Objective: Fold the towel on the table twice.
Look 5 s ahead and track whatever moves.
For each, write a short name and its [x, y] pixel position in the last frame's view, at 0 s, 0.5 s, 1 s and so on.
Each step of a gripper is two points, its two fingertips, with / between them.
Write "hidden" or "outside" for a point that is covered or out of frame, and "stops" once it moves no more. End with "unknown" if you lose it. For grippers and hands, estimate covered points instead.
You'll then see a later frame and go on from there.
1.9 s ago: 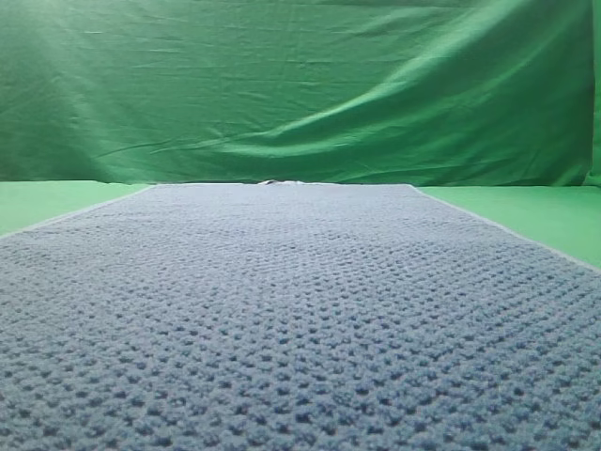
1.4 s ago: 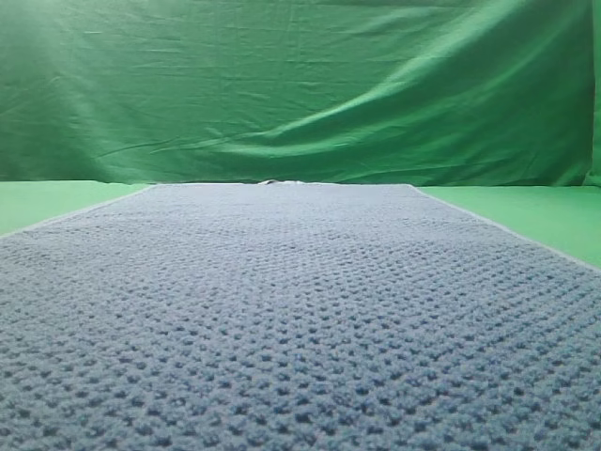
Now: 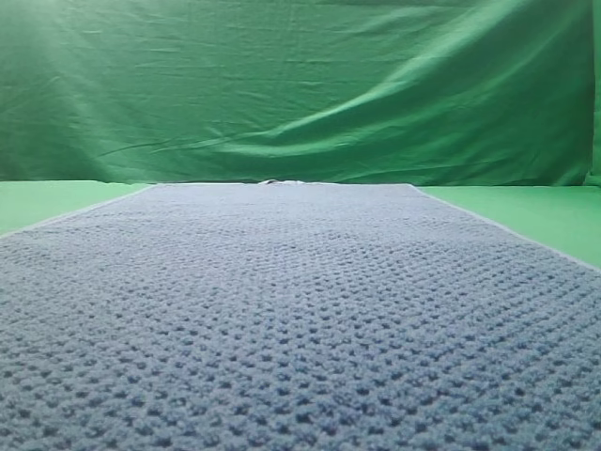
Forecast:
blue knitted towel: [299, 310] [299, 310] [299, 310] [299, 310] [299, 310] [299, 310] [299, 310] [299, 310] [299, 310] [299, 303] [300, 262]
left gripper: outside outside outside [0, 50]/[7, 47] [27, 117]/[39, 114] [46, 178]/[92, 173] [25, 182]/[123, 176] [19, 212]/[116, 210] [31, 225]/[102, 224] [94, 209]/[106, 208] [106, 115]/[117, 115]
right gripper: outside outside outside [519, 76]/[536, 79] [489, 137]/[508, 138] [439, 192]/[502, 191] [418, 215]/[516, 212] [417, 219]/[503, 219] [419, 222]/[489, 221] [437, 208]/[452, 206] [446, 102]/[460, 100]

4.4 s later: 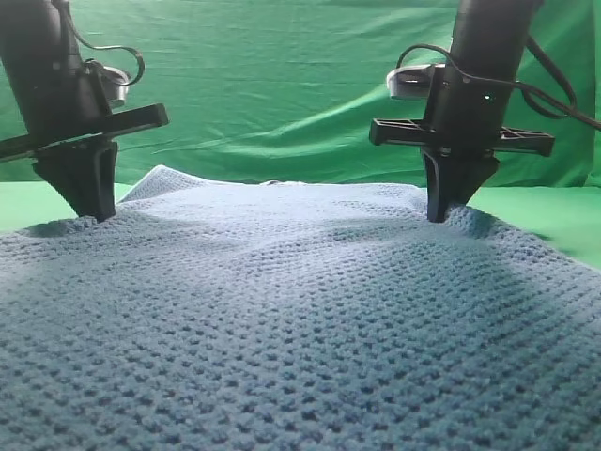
blue knitted towel: [299, 308] [300, 267] [309, 141] [291, 100] [285, 97] [291, 110] [299, 126] [306, 146] [309, 176] [301, 200] [297, 211]
left gripper: [92, 221]/[105, 219] [105, 126]/[116, 126] outside outside outside outside outside outside outside [80, 132]/[96, 130] [85, 151]/[111, 151]
right gripper: [436, 221]/[451, 219] [445, 115]/[459, 112] outside outside outside outside outside outside [551, 74]/[572, 75] [473, 127]/[491, 124] [454, 154]/[472, 151]

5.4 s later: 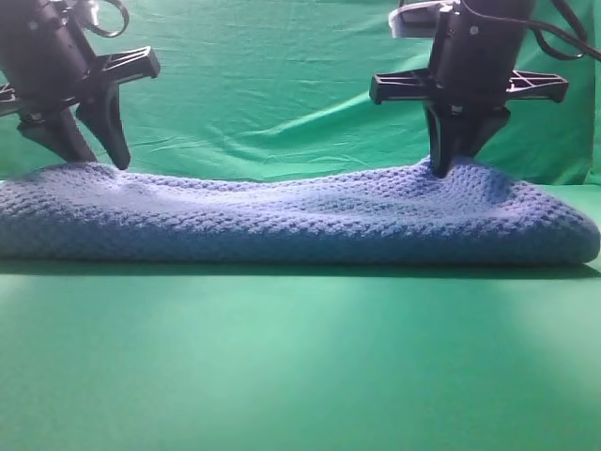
left gripper: [88, 166]/[123, 168] [54, 163]/[153, 140] outside outside outside outside outside outside outside outside outside
right gripper: [439, 176]/[456, 172] [417, 157]/[514, 153] outside outside outside outside outside outside outside outside outside

